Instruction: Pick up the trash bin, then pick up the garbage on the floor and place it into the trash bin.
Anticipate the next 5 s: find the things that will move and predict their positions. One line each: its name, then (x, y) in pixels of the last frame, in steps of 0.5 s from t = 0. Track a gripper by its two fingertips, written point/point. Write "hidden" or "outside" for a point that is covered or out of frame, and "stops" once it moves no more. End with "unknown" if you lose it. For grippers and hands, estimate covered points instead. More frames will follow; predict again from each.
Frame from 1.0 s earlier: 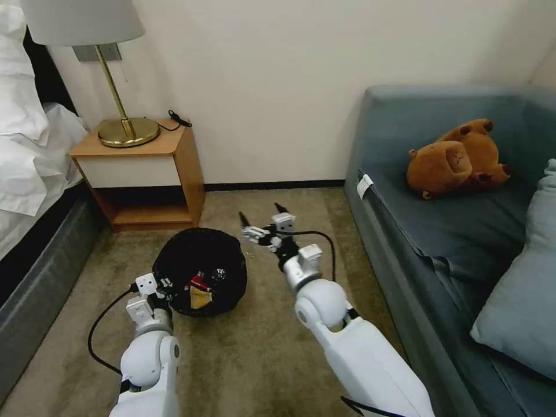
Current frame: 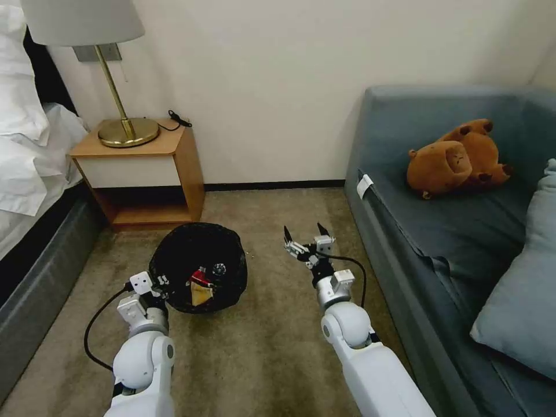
white trash bin with black liner: (198, 268) (195, 263) (191, 256) (190, 257) (182, 252) (176, 248) stops
robot's left gripper: (159, 271)/(160, 271) (156, 267)/(157, 267) (152, 264)/(153, 264) (157, 268)/(158, 268) (147, 265)/(148, 264) (141, 256)/(142, 255) (138, 255)/(139, 254) (137, 261)/(144, 252) (126, 262)/(144, 240) (117, 241)/(145, 222) (133, 233)/(168, 224)
robot's right gripper: (319, 228)/(287, 232) (327, 239)/(295, 242) (335, 240)/(304, 242) (339, 240)/(308, 242) (344, 242)/(312, 244) (348, 247)/(316, 249) (348, 251)/(317, 253) (349, 256)/(317, 258) (347, 260)/(315, 263) (348, 265)/(317, 269) (358, 254)/(326, 256)

